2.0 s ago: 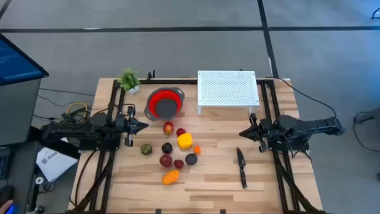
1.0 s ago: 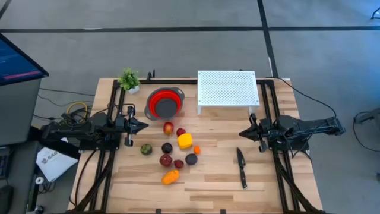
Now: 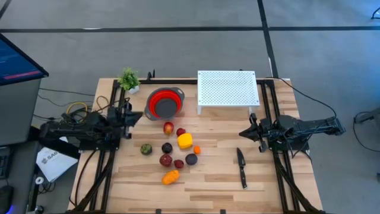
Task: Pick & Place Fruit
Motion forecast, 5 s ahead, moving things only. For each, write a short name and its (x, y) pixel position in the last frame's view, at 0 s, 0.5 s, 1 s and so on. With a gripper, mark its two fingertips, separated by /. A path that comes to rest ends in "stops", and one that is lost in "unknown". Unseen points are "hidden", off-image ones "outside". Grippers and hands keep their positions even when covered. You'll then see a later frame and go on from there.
red and gray colander: (164, 103) (164, 103) (165, 104) (165, 104) (167, 106) (170, 94) (189, 77) (198, 73) (205, 74) (208, 75) (208, 74)
robot's left gripper: (145, 113)/(145, 113) (167, 98)/(167, 99) (157, 84)/(163, 87) (158, 90)/(163, 94) (161, 91)/(164, 93) (164, 84)/(164, 85) (176, 58)/(177, 58) (197, 57)/(197, 57) (197, 58)/(197, 59) (198, 61)/(198, 61) (200, 62)/(201, 63)

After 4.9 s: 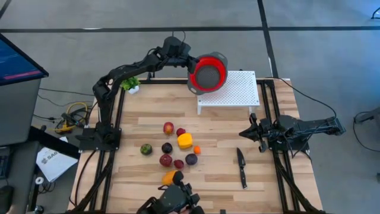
red-yellow apple: (169, 128) (169, 128) (169, 128) (169, 128) (169, 128) (169, 128) (174, 119) (180, 109) (188, 97) (198, 82) (208, 67)
robot's left gripper: (198, 61)/(199, 62) (201, 58)/(204, 61) (197, 50)/(200, 57) (175, 88)/(176, 96) (167, 114)/(168, 125) (168, 120)/(170, 133) (168, 122)/(170, 134) (173, 121)/(175, 129) (195, 79)/(199, 88) (209, 62)/(214, 71) (206, 61)/(213, 69)

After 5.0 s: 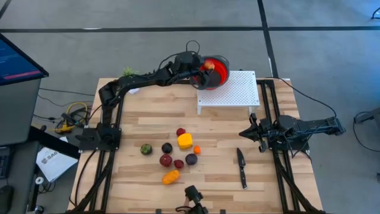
red-yellow apple: (208, 67) (211, 69) (213, 72) stops
yellow bell pepper: (185, 141) (185, 141) (185, 141) (184, 140) (183, 139) (182, 138) (186, 131) (205, 78) (205, 65) (204, 70) (205, 75)
robot's left gripper: (206, 61)/(213, 69) (206, 60)/(213, 70) (204, 71)/(207, 84) (190, 120)/(188, 132) (188, 132)/(188, 146) (186, 133)/(187, 144) (193, 125)/(193, 136) (207, 70)/(211, 82) (206, 57)/(212, 66) stops

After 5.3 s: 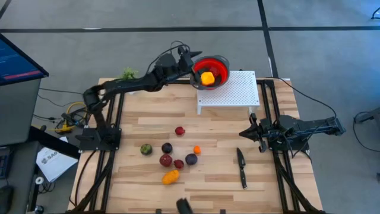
small red pomegranate: (180, 131) (180, 131) (180, 131) (184, 131) (188, 132) (199, 138) (200, 136) (198, 130) (197, 134) (197, 136) (208, 143)
robot's left gripper: (203, 53)/(210, 66) (187, 101)/(188, 113) (181, 121)/(182, 132) (180, 125)/(180, 135) (189, 130)/(189, 136) (202, 136)/(201, 143) (201, 131)/(201, 137) (199, 127)/(198, 133) (199, 132)/(197, 138) (198, 132)/(197, 138) (199, 128)/(197, 137)
robot's right gripper: (240, 134)/(239, 134) (240, 134)/(239, 134) (240, 134)/(239, 134) (240, 134)/(239, 134) (240, 134)/(239, 134) (241, 133)/(241, 133) (235, 130)/(235, 130) (205, 141)/(204, 130) (195, 139)/(194, 128) (196, 140)/(195, 133) (208, 148)/(208, 141)

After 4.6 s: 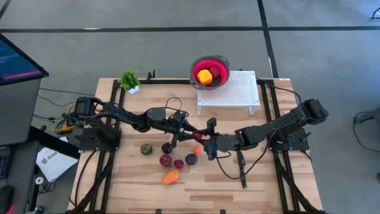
small red pomegranate: (197, 136) (210, 145) (219, 75) (217, 76) (215, 77) (217, 80) stops
small orange fruit: (197, 150) (197, 150) (197, 150) (197, 150) (197, 150) (197, 150) (197, 150) (197, 150) (197, 149) (202, 145) (207, 141)
robot's right gripper: (196, 139)/(196, 133) (209, 147)/(208, 140) (216, 81)/(220, 75) (215, 77)/(219, 72) (213, 78)/(218, 72) (214, 80)/(218, 73) (213, 120)/(213, 114) (205, 152)/(204, 144) (197, 156)/(193, 145) (196, 151)/(195, 146) (205, 147)/(204, 142)

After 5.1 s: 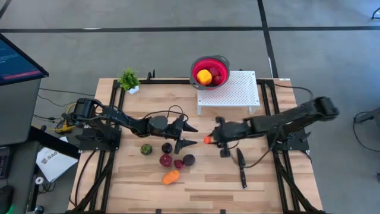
small orange fruit: (208, 140) (218, 90) (219, 70) (218, 72) stops
dark purple plum: (189, 160) (189, 160) (189, 160) (189, 160) (189, 160) (189, 160) (189, 161) (192, 152) (199, 128) (206, 103) (211, 71)
robot's left gripper: (198, 132)/(198, 143) (198, 132)/(198, 142) (198, 132)/(198, 142) (198, 132)/(198, 143) (198, 134)/(198, 144) (198, 133)/(197, 144) (190, 128)/(191, 139) (183, 128)/(186, 138) (183, 128)/(185, 139) (183, 124)/(186, 134) (183, 113)/(187, 123)
robot's right gripper: (208, 142)/(207, 137) (220, 78)/(224, 74) (216, 72)/(220, 68) (217, 72)/(223, 67) (214, 90)/(218, 84) (204, 147)/(204, 142) (191, 161)/(189, 149) (188, 167)/(184, 154) (195, 164)/(192, 156) (203, 121)/(202, 110) (206, 65)/(212, 60)

